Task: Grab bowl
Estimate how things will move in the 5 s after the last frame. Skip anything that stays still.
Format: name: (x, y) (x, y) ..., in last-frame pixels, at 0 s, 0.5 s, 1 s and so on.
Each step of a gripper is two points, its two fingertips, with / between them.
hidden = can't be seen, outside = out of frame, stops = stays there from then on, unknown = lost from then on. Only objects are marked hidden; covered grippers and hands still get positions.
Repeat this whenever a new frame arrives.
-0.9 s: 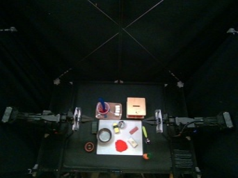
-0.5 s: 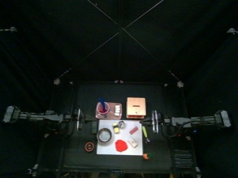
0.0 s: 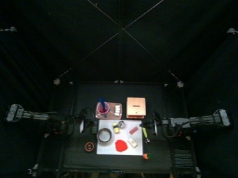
metal bowl: (105, 135) (105, 135) (105, 135) (104, 136) (103, 137) (103, 136) (106, 134) (108, 132) (109, 131) (111, 131) (112, 131)
left gripper: (95, 124)/(95, 124) (98, 131)/(98, 126) (99, 132)/(101, 128) (100, 133)/(102, 129) (100, 132)/(101, 131) (100, 131)/(101, 130) (103, 129)/(104, 128) (105, 127)/(106, 126) (106, 126)/(107, 125) (107, 126)/(108, 125) (108, 126)/(109, 126)
right gripper: (139, 125)/(139, 125) (141, 126)/(141, 126) (141, 127)/(141, 127) (141, 127)/(141, 127) (143, 128)/(143, 128) (149, 130)/(149, 130) (147, 127)/(147, 127) (145, 129)/(143, 125) (145, 132)/(142, 127) (145, 134)/(143, 129) (146, 135)/(143, 130)

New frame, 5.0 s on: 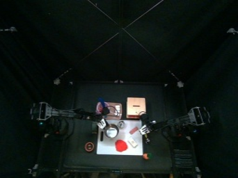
metal bowl: (112, 131) (112, 131) (112, 131) (112, 131) (116, 129) (119, 126) (120, 124) stops
green-handled scoop: (146, 135) (146, 134) (144, 132) (136, 128) (125, 124) (119, 120) (119, 120) (119, 120) (119, 121) (118, 121) (118, 118)
left gripper: (108, 126)/(109, 126) (108, 126)/(109, 126) (108, 126)/(109, 126) (109, 126)/(110, 126) (112, 124)/(113, 124) (115, 121)/(116, 121) (116, 120)/(117, 119) stops
right gripper: (146, 135)/(143, 130) (146, 133)/(144, 131) (144, 130)/(143, 129) (136, 126)/(135, 124) (124, 122)/(124, 120) (118, 118)/(117, 116) (117, 118)/(117, 116) (118, 119)/(117, 117) (118, 119)/(117, 117) (117, 120)/(117, 118) (116, 117)/(116, 115)

